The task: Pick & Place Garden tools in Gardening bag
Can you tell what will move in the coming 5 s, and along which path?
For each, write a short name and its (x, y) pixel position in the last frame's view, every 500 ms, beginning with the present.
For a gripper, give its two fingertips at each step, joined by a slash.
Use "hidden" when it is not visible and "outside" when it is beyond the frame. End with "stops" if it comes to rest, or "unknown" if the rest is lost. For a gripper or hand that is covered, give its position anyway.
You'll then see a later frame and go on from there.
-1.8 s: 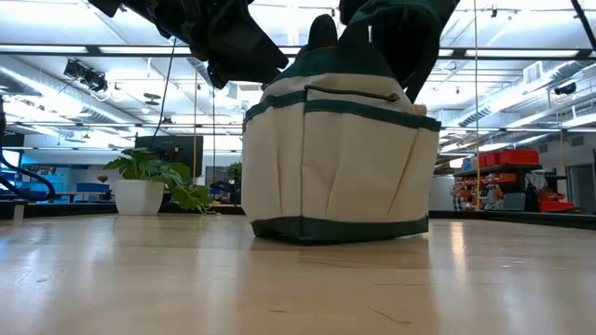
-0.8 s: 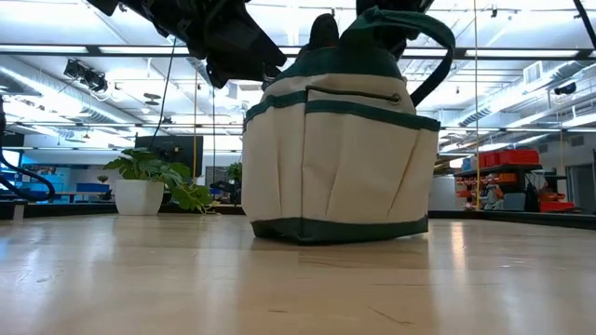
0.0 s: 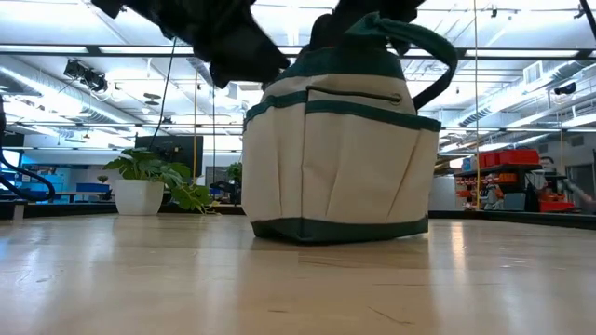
robot's left gripper: (283, 76)/(285, 61) (280, 83)/(282, 68) (205, 96)/(206, 73) (69, 77)/(59, 40) outside outside outside outside outside outside outside
robot's right gripper: (315, 54)/(315, 54) (322, 47)/(322, 47) (324, 42)/(324, 42) (330, 52)/(330, 52) (334, 56)/(334, 56) (330, 51)/(330, 51) (327, 46)/(327, 46) (331, 42)/(331, 42) stops

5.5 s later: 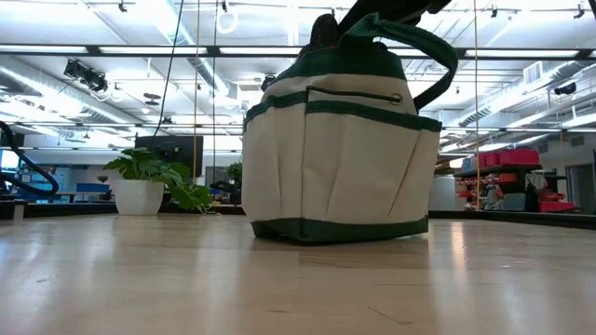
wooden-handled hand rake: hidden hidden hidden (210, 21) (273, 23) (326, 24) (338, 17) (350, 10) (357, 7) (361, 6) (365, 5)
robot's left gripper: outside outside (94, 62)/(103, 54) (195, 49)/(202, 45) (267, 48)/(273, 45) (313, 39)/(319, 33) (338, 23)/(342, 15) (358, 11)/(361, 1) (373, 21)/(374, 11) (365, 21)/(364, 11) (365, 25)/(365, 15)
robot's right gripper: (335, 42)/(335, 42) (337, 31)/(337, 31) (344, 12)/(344, 12) outside outside outside outside outside stops

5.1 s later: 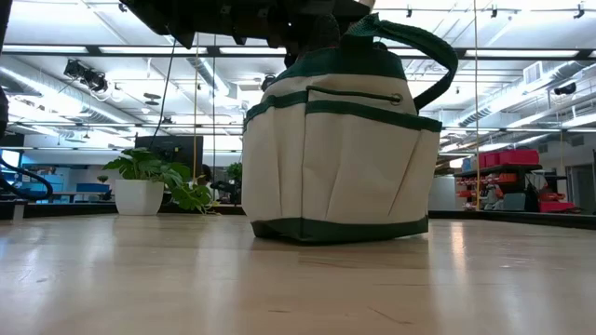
wooden-handled hand rake: (366, 5) (377, 6) (381, 6) (382, 6) (374, 6) (372, 11) (379, 28) (394, 65) (398, 90) (389, 99) hidden
robot's left gripper: (365, 23)/(366, 13) (372, 36)/(373, 26) (375, 42)/(376, 33) (375, 45)/(376, 36) (376, 41)/(377, 32) (376, 41)/(377, 32) (367, 46)/(370, 17) (343, 46)/(347, 24) (340, 52)/(345, 32) stops
robot's right gripper: outside outside (394, 3)/(399, 11) outside/(395, 10) (366, 7)/(374, 18) (364, 6)/(366, 10) (373, 31)/(375, 34) (384, 65)/(386, 68) (390, 107)/(392, 111) (380, 77)/(382, 91) (383, 43)/(385, 64)

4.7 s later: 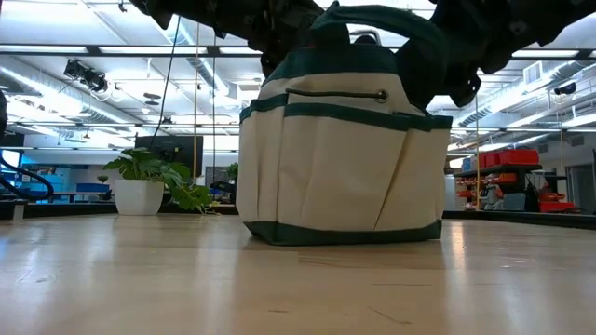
robot's left gripper: (339, 54)/(345, 34) (339, 54)/(345, 34) (320, 55)/(327, 39) (261, 73)/(266, 64) (216, 82)/(220, 72) (179, 96)/(178, 86) (164, 117)/(158, 104) (155, 140)/(149, 128) (155, 140)/(149, 129) (162, 103)/(157, 85) (162, 75)/(160, 55)
robot's right gripper: (380, 74)/(381, 91) (388, 19)/(389, 42) (397, 7)/(400, 27) (432, 28)/(431, 46) (451, 39)/(447, 57) (465, 74)/(462, 90) (473, 90)/(468, 106) (480, 89)/(471, 107) (480, 89)/(471, 108) (474, 65)/(468, 88) (469, 56)/(468, 79)

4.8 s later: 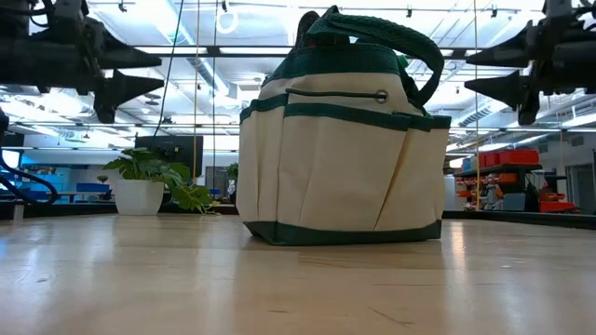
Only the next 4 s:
robot's left gripper: (163, 83)/(160, 63) (162, 79)/(163, 60) (159, 89)/(164, 73) (157, 91)/(163, 76) (158, 90)/(164, 74) (163, 94)/(155, 76) (156, 88)/(142, 69) stops
robot's right gripper: (467, 60)/(465, 83) (469, 56)/(470, 78) (467, 64)/(472, 84) (468, 76)/(460, 91) (491, 69)/(469, 83) stops

